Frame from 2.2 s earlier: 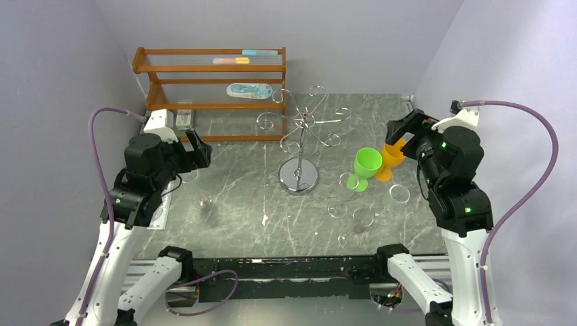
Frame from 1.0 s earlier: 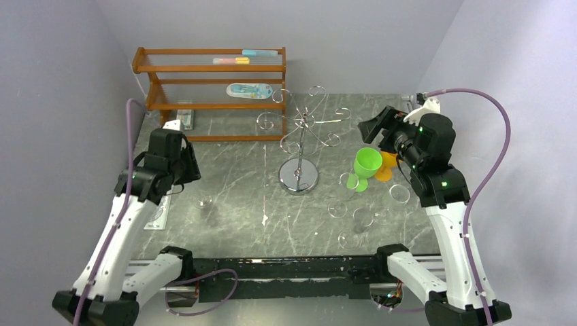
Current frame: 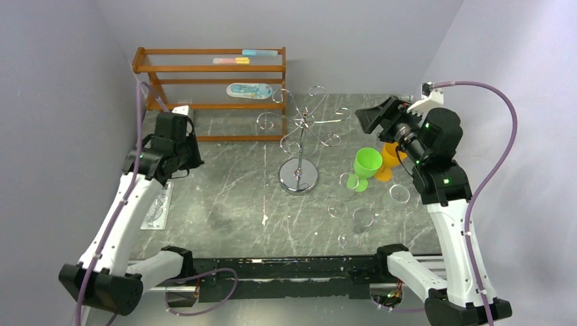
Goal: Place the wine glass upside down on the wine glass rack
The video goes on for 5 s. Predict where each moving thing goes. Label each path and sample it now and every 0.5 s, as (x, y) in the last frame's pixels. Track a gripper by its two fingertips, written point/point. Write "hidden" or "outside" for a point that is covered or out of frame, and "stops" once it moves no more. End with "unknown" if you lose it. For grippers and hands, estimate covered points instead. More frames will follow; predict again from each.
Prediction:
clear wine glass: (188, 162) (184, 106) (187, 77) (198, 76) (207, 78) (214, 88) (229, 104) (234, 133) (227, 161) stops
robot's left gripper: (198, 160)/(199, 160) (181, 106)/(182, 106) (178, 73)/(179, 73) (187, 81)/(188, 82) (188, 93)/(188, 93) (183, 99)/(191, 106) (170, 136)/(193, 145) (201, 121)/(219, 142) (227, 132)/(232, 143) (230, 144)/(231, 146) (229, 140)/(230, 142)
robot's right gripper: (358, 111)/(377, 117) (342, 76)/(352, 81) (263, 71)/(272, 82) (223, 65)/(230, 80) (217, 64)/(219, 71) (215, 70)/(215, 70) (229, 88)/(230, 87) (229, 130)/(229, 130) (216, 157)/(216, 156) (214, 168)/(216, 157) (236, 154)/(246, 135)

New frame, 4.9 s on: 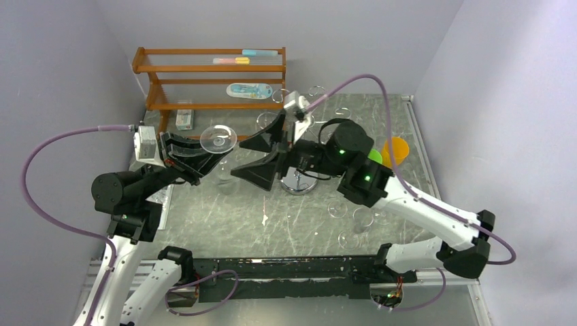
clear wine glass: (223, 162) (224, 155) (223, 154) (225, 154) (225, 154) (224, 152) (237, 150) (266, 157) (271, 148) (272, 142) (270, 136)
robot's left gripper: (229, 142)/(230, 144) (231, 138)/(232, 140) (231, 141)/(233, 145) (229, 134)/(241, 155) (237, 148)/(237, 150) (234, 145)/(235, 146) (246, 144)/(247, 145) (273, 152)/(274, 154) (280, 146)/(280, 147) (281, 135)/(281, 136) (278, 131)/(279, 132)
robot's right gripper: (231, 170)/(239, 144) (227, 131)/(239, 131) (229, 136)/(229, 136) (231, 136)/(231, 136) (233, 136)/(233, 136) (236, 127)/(245, 135) (307, 109)/(316, 117) (323, 107)/(333, 114) (321, 107)/(331, 114) (312, 108)/(322, 115) (311, 108)/(321, 115)

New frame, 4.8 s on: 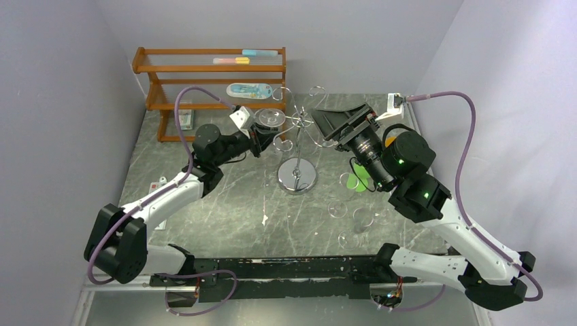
clear wine glass: (270, 138) (270, 135) (266, 132) (260, 132) (256, 133) (259, 138) stops
clear flute glass: (343, 195) (343, 195) (343, 195) (343, 195) (343, 195) (343, 195) (343, 195) (343, 195) (343, 195) (343, 195) (331, 193)
robot's left gripper: (278, 131)/(279, 132) (281, 130)/(282, 131) (274, 124)/(275, 125) (267, 123)/(268, 124) (265, 125)/(266, 125) (267, 132)/(268, 133) (267, 132)/(277, 142) (250, 134)/(267, 147) (218, 152)/(242, 159) (207, 143)/(231, 150) (207, 143)/(231, 150)
robot's right gripper: (311, 108)/(321, 115) (311, 108)/(321, 115) (311, 109)/(320, 116) (311, 110)/(321, 117) (311, 111)/(320, 118) (307, 113)/(317, 119) (296, 118)/(312, 123) (322, 118)/(343, 123) (355, 146)/(373, 153) (353, 181)/(363, 185) (351, 185)/(352, 185)

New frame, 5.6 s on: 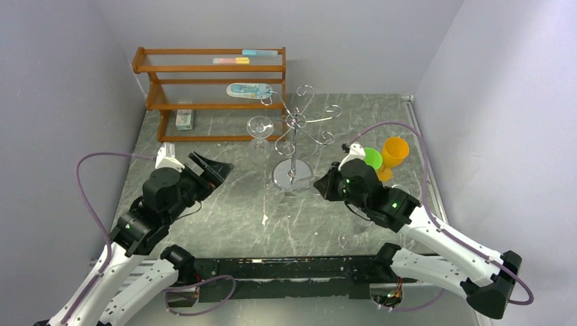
clear flute glass: (304, 189) (281, 185) (266, 188) (256, 193) (254, 192) (251, 190) (244, 188) (227, 184) (223, 183) (226, 187) (230, 190)
robot's left gripper: (216, 179)/(231, 165) (243, 208)/(250, 189) (240, 197)/(241, 177) (236, 189)/(235, 174) (236, 184)/(234, 176) (236, 178)/(236, 177) (223, 169)/(223, 168) (216, 162)/(217, 162) (218, 163)/(218, 163) (229, 170)/(230, 171) (233, 171)/(234, 172)
robot's right gripper: (317, 183)/(318, 183) (295, 174)/(296, 174) (286, 180)/(286, 179) (276, 185)/(277, 185) (275, 186)/(275, 186) (274, 189)/(276, 186) (286, 204)/(299, 185) (252, 199)/(266, 182) (226, 200)/(239, 184) (222, 190)/(229, 180) (224, 188)/(228, 182)

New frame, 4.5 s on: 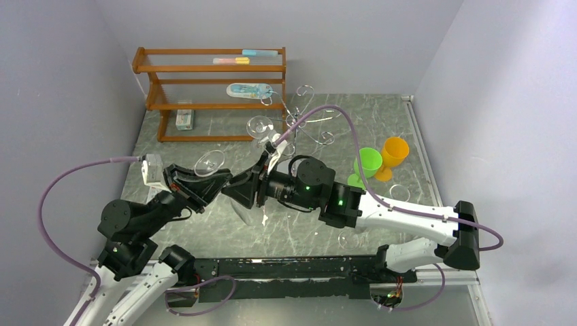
clear flute glass: (226, 187) (230, 190) (234, 194) (235, 198) (232, 200) (231, 199) (246, 194) (282, 186) (304, 174) (300, 163) (291, 162)
robot's left gripper: (229, 170)/(230, 171) (234, 172)/(234, 173) (234, 170)/(237, 177) (236, 172)/(238, 175) (235, 174)/(235, 174) (232, 172)/(232, 173) (228, 164)/(236, 179) (218, 161)/(233, 178) (219, 156)/(239, 165) (210, 157)/(232, 161) (208, 158)/(230, 160)
robot's right gripper: (222, 189)/(229, 180) (224, 188)/(228, 183) (229, 190)/(232, 185) (225, 198)/(227, 193) (223, 194)/(227, 186) (223, 194)/(226, 189) (235, 187)/(236, 186) (283, 180)/(284, 180) (304, 168)/(305, 168) (301, 154)/(301, 153) (290, 154)/(290, 154)

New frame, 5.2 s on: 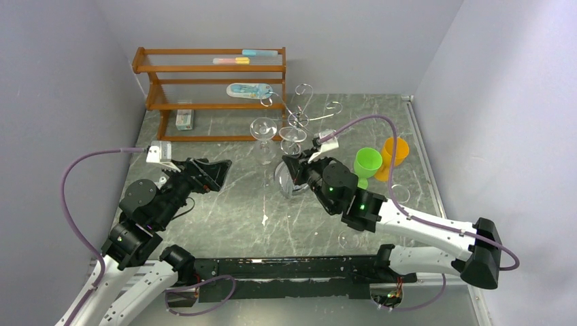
green plastic goblet: (364, 168) (364, 168) (364, 168) (364, 168) (364, 168) (364, 168) (364, 168) (364, 168) (364, 168) (364, 165) (362, 157)
robot's right gripper: (287, 155)/(288, 154) (284, 159)/(285, 158) (292, 162)/(293, 162) (290, 164)/(293, 162) (290, 170)/(304, 164) (300, 175)/(313, 172) (318, 175)/(333, 171) (342, 162)/(360, 169) (356, 147)/(371, 156) (357, 153)/(362, 154) (363, 138)/(363, 138)

